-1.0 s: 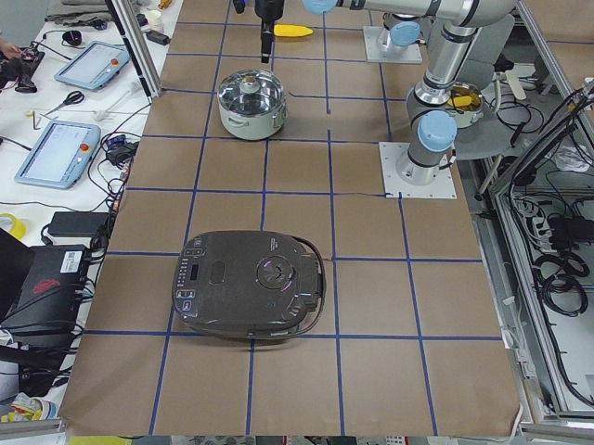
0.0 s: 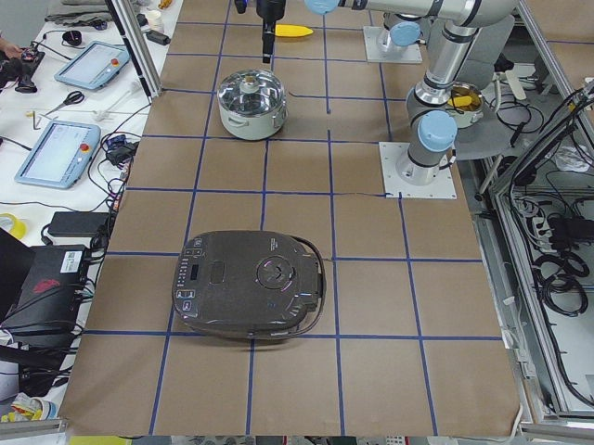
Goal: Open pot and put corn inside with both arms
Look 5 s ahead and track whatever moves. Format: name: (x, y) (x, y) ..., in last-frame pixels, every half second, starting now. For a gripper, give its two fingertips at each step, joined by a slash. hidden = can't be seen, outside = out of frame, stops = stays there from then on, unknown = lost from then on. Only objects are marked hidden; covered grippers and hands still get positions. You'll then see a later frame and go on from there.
glass pot lid: (251, 91) (251, 91) (251, 91) (251, 91) (251, 91) (251, 91) (251, 91) (250, 90) (247, 83) (240, 101) (237, 137)
left gripper: (266, 63)/(266, 57) (266, 64)/(266, 58) (260, 64)/(260, 58) (255, 65)/(255, 58) (249, 68)/(249, 61) (243, 83)/(244, 75) (246, 87)/(246, 79) (247, 89)/(247, 80) (244, 81)/(244, 74) (237, 99)/(237, 93) (234, 135)/(234, 129)

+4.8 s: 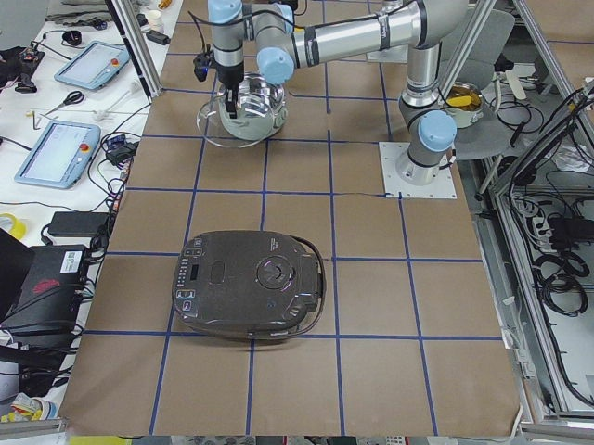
glass pot lid: (235, 120) (239, 155) (243, 187) (247, 189) (250, 191) stops
yellow corn cob: (292, 31) (276, 20) (261, 12) (254, 32) (247, 51) (244, 69) (248, 84) (253, 99) (255, 108) stops
left gripper: (232, 118)/(232, 111) (237, 153)/(237, 147) (242, 186)/(242, 179) (245, 188)/(245, 181) (248, 190)/(248, 183) (253, 183)/(253, 174) (260, 159)/(260, 150) (267, 136)/(267, 127) (272, 114)/(272, 105) (273, 95)/(274, 87) (274, 76)/(275, 69)
right gripper: (289, 34)/(289, 28) (274, 25)/(274, 18) (260, 19)/(260, 10) (253, 38)/(253, 30) (246, 58)/(246, 49) (241, 67)/(241, 58) (240, 58)/(240, 50) (240, 48)/(240, 41) (239, 43)/(239, 36) outside outside

